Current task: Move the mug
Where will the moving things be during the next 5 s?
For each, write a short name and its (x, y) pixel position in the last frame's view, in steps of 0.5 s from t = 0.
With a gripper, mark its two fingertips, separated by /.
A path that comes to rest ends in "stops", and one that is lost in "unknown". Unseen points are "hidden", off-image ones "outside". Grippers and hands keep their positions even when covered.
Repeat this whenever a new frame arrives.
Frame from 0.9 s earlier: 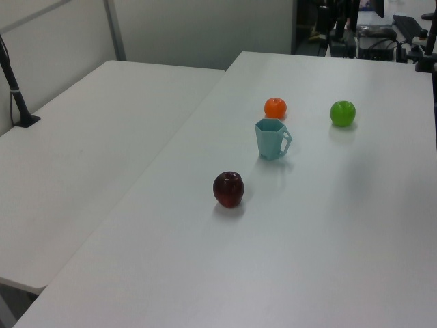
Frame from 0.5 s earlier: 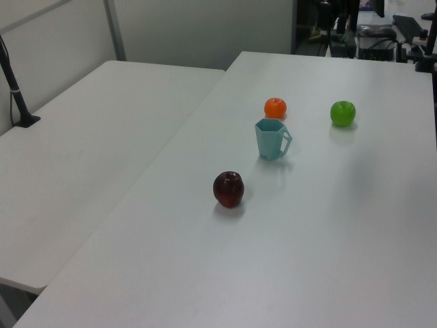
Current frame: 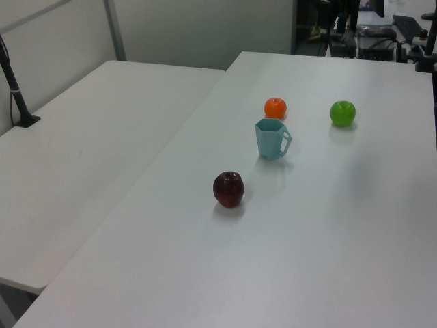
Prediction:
gripper: (339, 34)/(324, 43) (332, 38)/(316, 44) (314, 55)/(297, 60) (306, 83)/(291, 90) (297, 114)/(285, 122) (292, 128)/(282, 137) (292, 129)/(283, 138) (292, 135)/(285, 144) (290, 139)/(285, 145) (288, 139)/(285, 144) (290, 135)/(287, 139)

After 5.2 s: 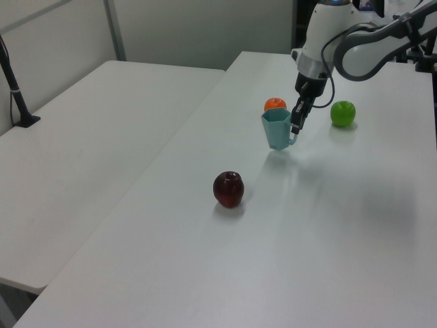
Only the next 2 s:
teal hexagonal mug: (279, 128) (307, 132) (321, 139) (326, 141) (326, 141)
gripper: (296, 129)/(293, 133) (326, 132)/(324, 136) (344, 141)/(341, 145) (347, 137)/(341, 148) (353, 116)/(343, 132)

